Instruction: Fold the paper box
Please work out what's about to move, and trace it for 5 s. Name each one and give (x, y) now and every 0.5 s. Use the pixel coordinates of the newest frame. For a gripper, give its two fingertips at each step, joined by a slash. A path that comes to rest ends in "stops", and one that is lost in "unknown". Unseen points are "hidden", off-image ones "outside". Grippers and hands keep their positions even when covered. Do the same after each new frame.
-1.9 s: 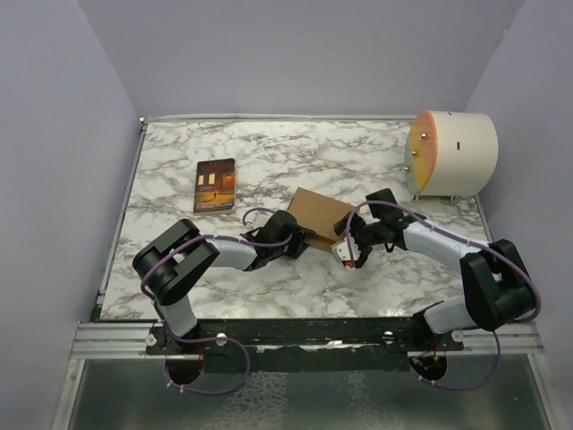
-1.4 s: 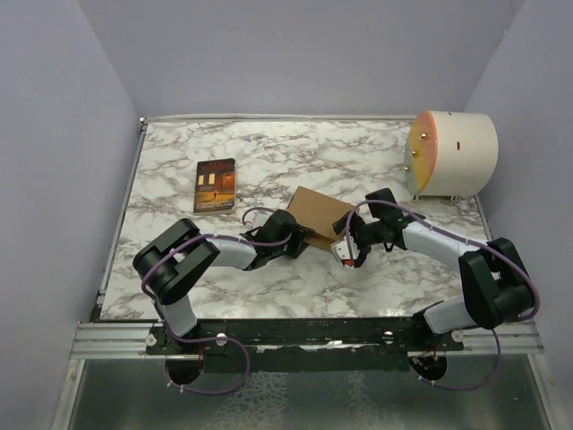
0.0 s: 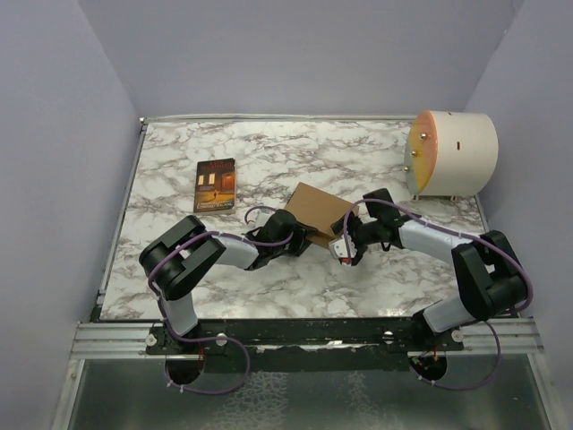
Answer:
brown cardboard box: (319, 216) (318, 215) (316, 215) (314, 215) (316, 215) (320, 213) (330, 219) (334, 222) stops
robot's left gripper: (309, 242)/(314, 232) (310, 242)/(314, 231) (297, 249)/(306, 235) (265, 206)/(286, 203) (277, 195)/(290, 196) (288, 192)/(299, 193) (307, 190)/(317, 192) (287, 176)/(302, 185) (314, 256)/(321, 279) (332, 260)/(337, 274) (335, 261)/(339, 272)
robot's right gripper: (341, 247)/(331, 227) (340, 245)/(331, 228) (345, 246)/(336, 221) (340, 244)/(341, 215) (360, 219)/(363, 215) (365, 190)/(367, 188) (365, 215)/(366, 213) (365, 211)/(368, 204) (355, 224)/(364, 209) (358, 221)/(369, 208) (358, 220)/(369, 208)

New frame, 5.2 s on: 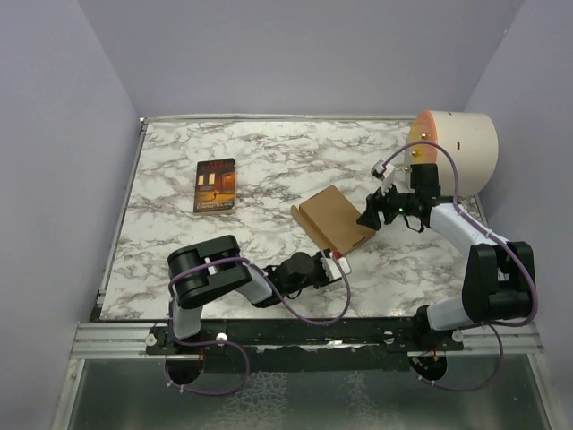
robot's left gripper: (337, 259)/(341, 269) (339, 259)/(342, 265) (341, 262)/(341, 262) (340, 262)/(340, 262) (338, 262)/(338, 262) (336, 261)/(336, 261) (336, 259)/(336, 259) (341, 257)/(341, 257) stops
robot's right gripper: (358, 220)/(369, 208) (358, 220)/(369, 209) (358, 220)/(368, 209) (358, 222)/(370, 212) (357, 229)/(367, 222) stops

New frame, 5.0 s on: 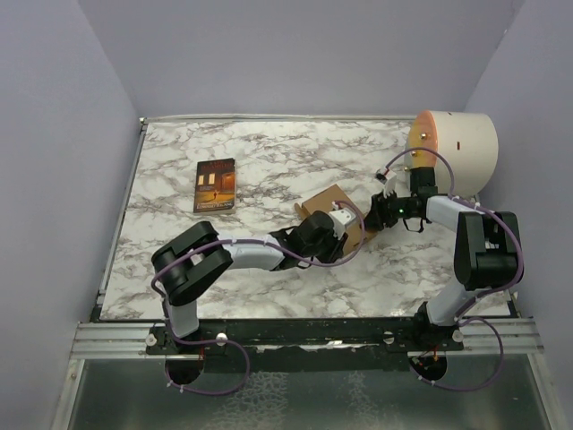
brown cardboard box: (337, 221) (335, 223) (335, 224) (335, 224) (337, 226) (341, 234) (334, 243) (326, 245) stops
robot's left gripper: (337, 249)/(342, 254) (314, 223)/(328, 232) (290, 179)/(307, 185) (301, 193)/(305, 194) (302, 215)/(305, 216) (304, 241)/(307, 242) (308, 272)/(312, 274) (293, 266)/(307, 272) (275, 226)/(293, 228) (284, 234)/(299, 236) (292, 256)/(305, 258)
robot's right gripper: (361, 226)/(367, 221) (360, 227)/(366, 223) (362, 220)/(371, 210) (379, 228)/(380, 227) (375, 250)/(376, 248) (375, 233)/(375, 226) (349, 219)/(347, 209) (349, 204)/(349, 190) (361, 238)/(362, 231) (370, 245)/(370, 244) (365, 244)/(366, 242)

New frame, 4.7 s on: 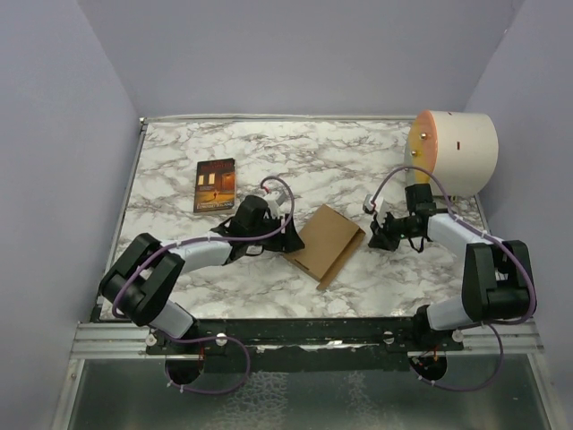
robot's left gripper: (290, 243)/(304, 245) (295, 261)/(308, 263) (300, 262)/(314, 264) (300, 215)/(317, 218) (309, 231)/(323, 235) (296, 240)/(314, 243) (296, 244)/(313, 247) stops
robot's right gripper: (369, 245)/(370, 243) (364, 242)/(364, 240) (367, 237)/(368, 233) (363, 275)/(359, 249) (363, 290)/(356, 272) (356, 291)/(350, 280) (352, 287)/(348, 280) (351, 284)/(349, 281) (350, 281)/(349, 279) stops

